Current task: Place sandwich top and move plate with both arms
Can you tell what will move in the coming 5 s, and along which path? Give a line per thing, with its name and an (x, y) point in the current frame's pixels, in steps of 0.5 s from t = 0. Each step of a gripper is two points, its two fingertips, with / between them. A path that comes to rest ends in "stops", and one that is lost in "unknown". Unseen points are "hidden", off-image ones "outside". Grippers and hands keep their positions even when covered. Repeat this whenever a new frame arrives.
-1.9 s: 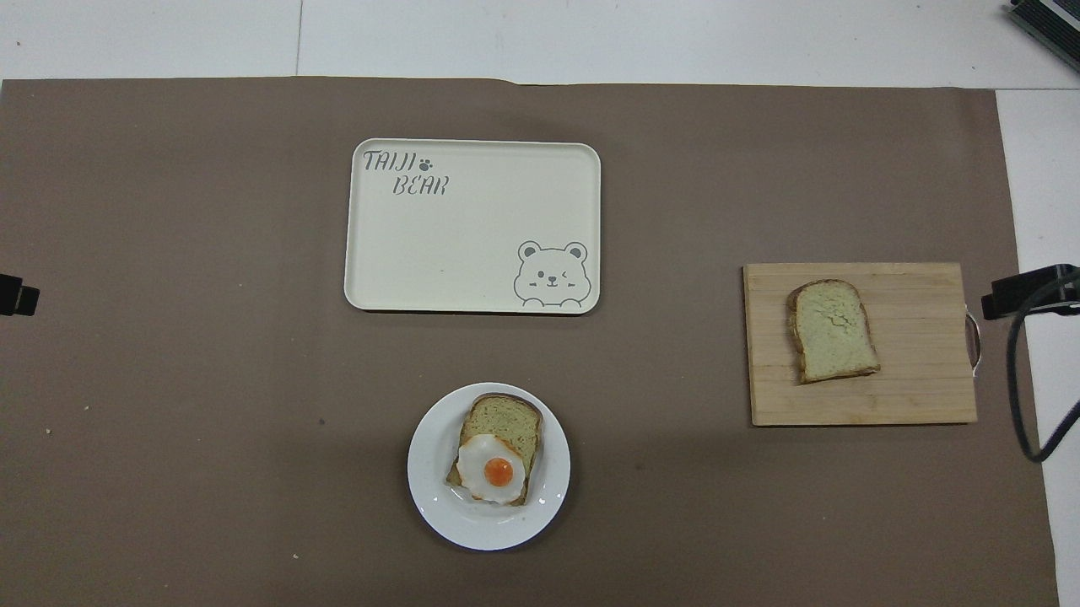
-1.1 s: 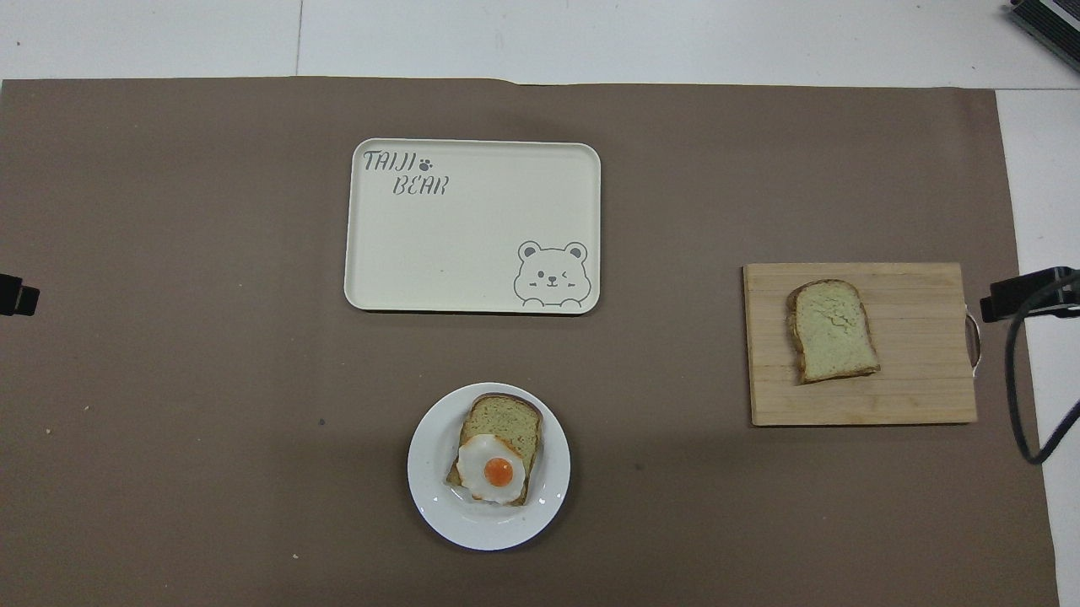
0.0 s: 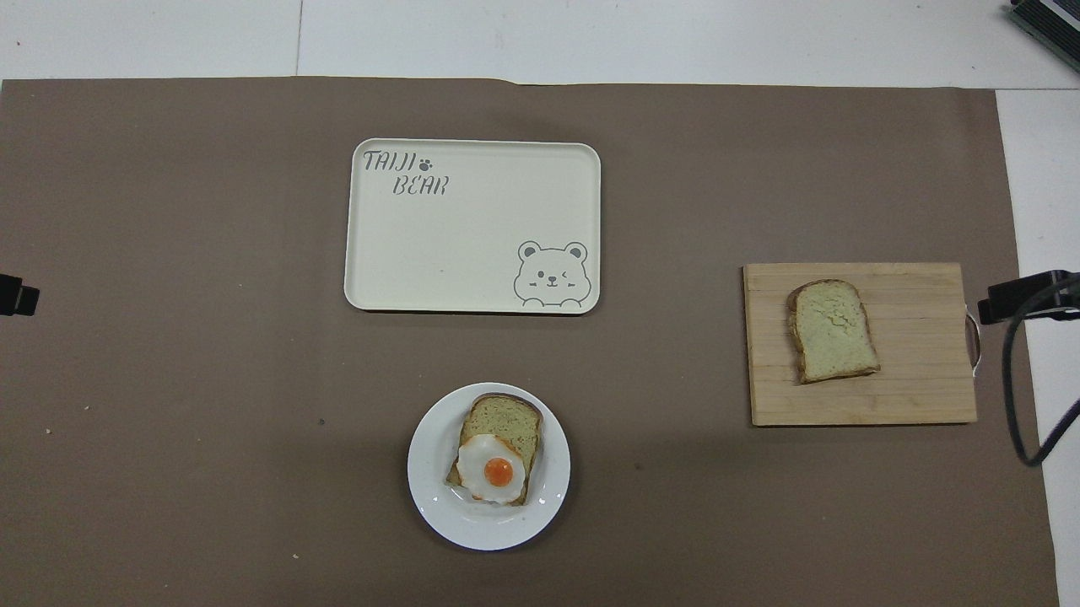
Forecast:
robot's right gripper: outside/(990, 310) outside/(990, 310) outside/(991, 311) outside/(989, 316) outside/(990, 317) outside/(989, 322) outside/(990, 323) outside/(990, 322) outside/(987, 322) (1065, 308)/(970, 311) (1007, 310)/(922, 313)

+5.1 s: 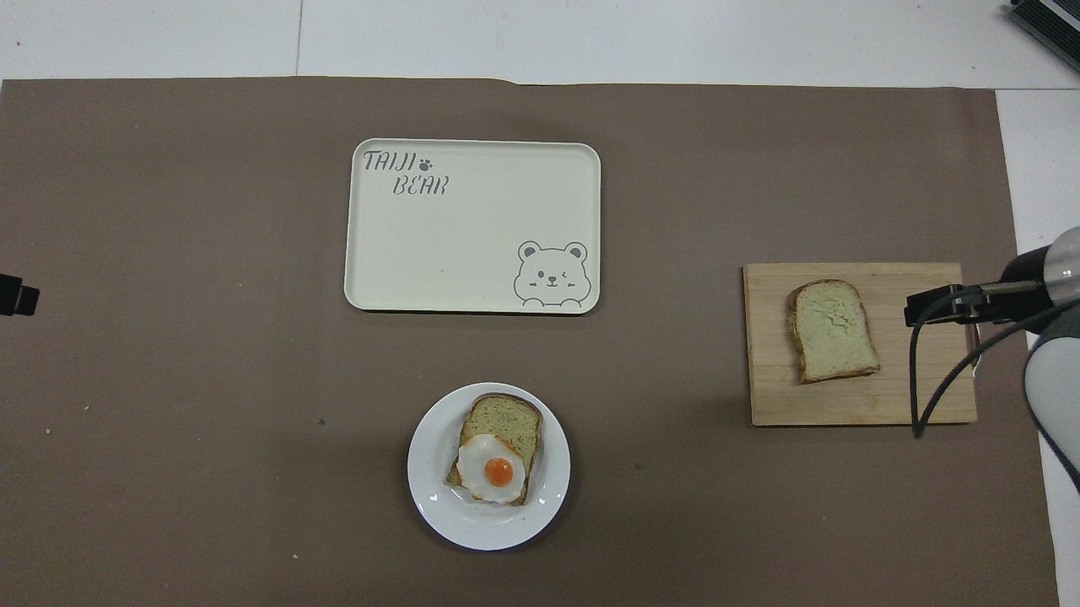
robot's right gripper: (997, 311)/(914, 314) (954, 304)/(879, 307) (930, 303)/(865, 305) (914, 312)/(858, 307) (897, 316)/(843, 310) (886, 329)/(838, 322) (865, 327)/(849, 325) (860, 326)/(855, 326) (863, 313)/(858, 313) (879, 310)/(874, 311) (895, 312)/(890, 312)

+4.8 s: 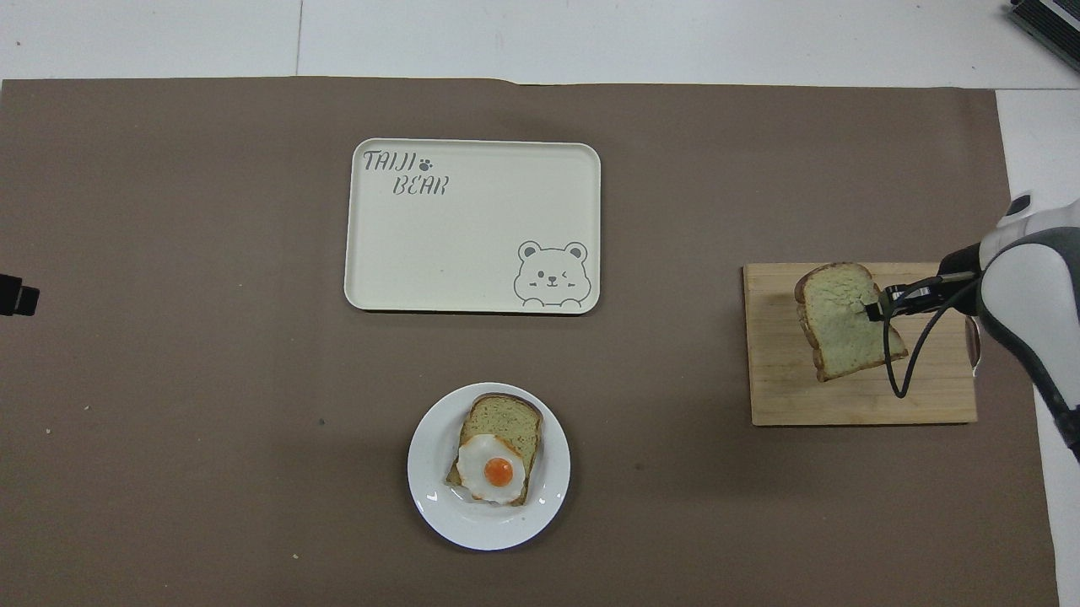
plain bread slice: (847, 320) (824, 328) (708, 339) (599, 355) (523, 389) (501, 414) (494, 420) stops
robot's right gripper: (892, 309)/(886, 310) (858, 315)/(853, 316) (734, 326)/(728, 326) (630, 351)/(624, 350) (559, 384)/(553, 384) (533, 408)/(527, 408) (529, 415)/(523, 415) (543, 414)/(508, 412) (600, 374)/(535, 364) (695, 350)/(625, 345) (796, 324)/(721, 321)

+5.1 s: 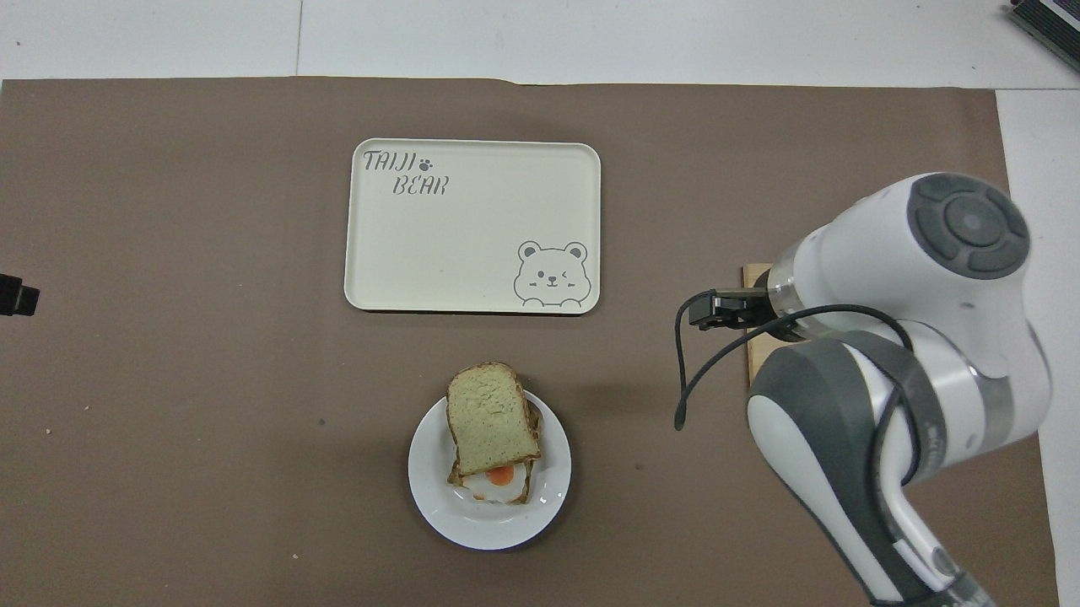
robot's left gripper: (19, 299)/outside (19, 299)/outside (21, 300)/outside (71, 322)/outside (205, 343)/(134, 327) (347, 371)/(301, 366) (382, 418)/(352, 412) (408, 437)/(385, 430) (415, 447)/(404, 444) (429, 453)/(419, 451) (430, 456)/(429, 456)
robot's right gripper: (816, 328)/(740, 325) (887, 371)/(808, 368) (951, 389)/(876, 384) (1014, 365)/(938, 359) (1062, 300)/(978, 295) outside/(1023, 269) outside/(1018, 269) outside/(999, 288) (1070, 306)/(970, 304) (1068, 312)/(968, 310) (1067, 314)/(968, 313)

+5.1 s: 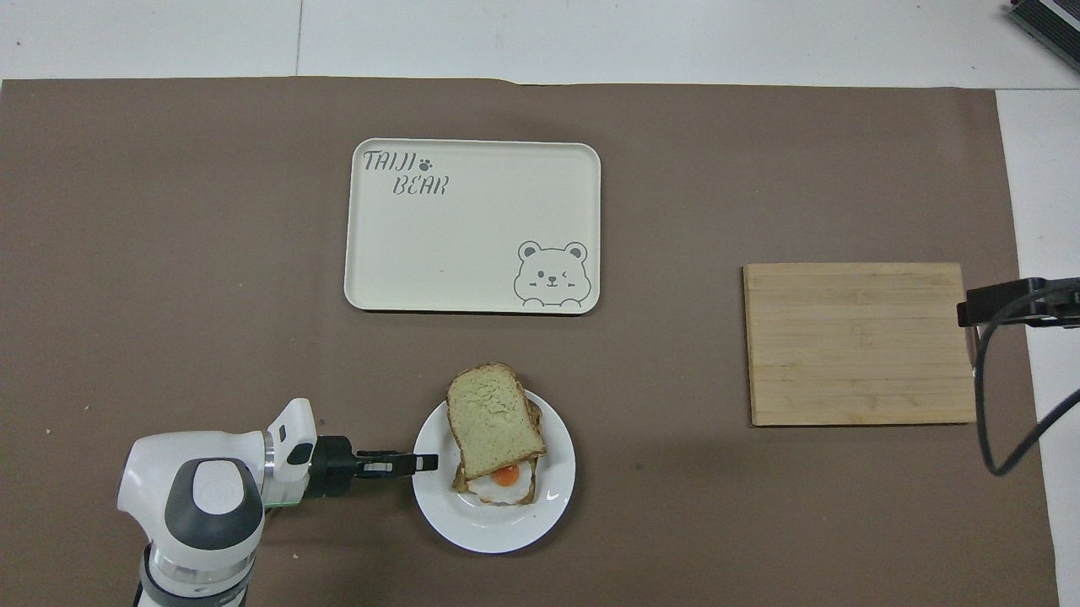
plain bread slice: (494, 420) (471, 330) (452, 218) (468, 198) (474, 194) (467, 195) (452, 194) stops
white round plate: (493, 469) (477, 380) (459, 269) (471, 246) (476, 241) (468, 242) (454, 241) stops
bread slice with fried egg: (498, 450) (481, 360) (462, 250) (474, 229) (479, 224) (472, 226) (459, 226) stops
robot's left gripper: (430, 456)/(429, 456) (410, 384)/(409, 384) (399, 271)/(398, 271) (409, 227)/(409, 227) (416, 236)/(415, 237) (398, 229)/(390, 230) (340, 198)/(317, 195) (256, 203)/(189, 184) (101, 274)/(7, 249) (39, 280)/outside (43, 284)/outside

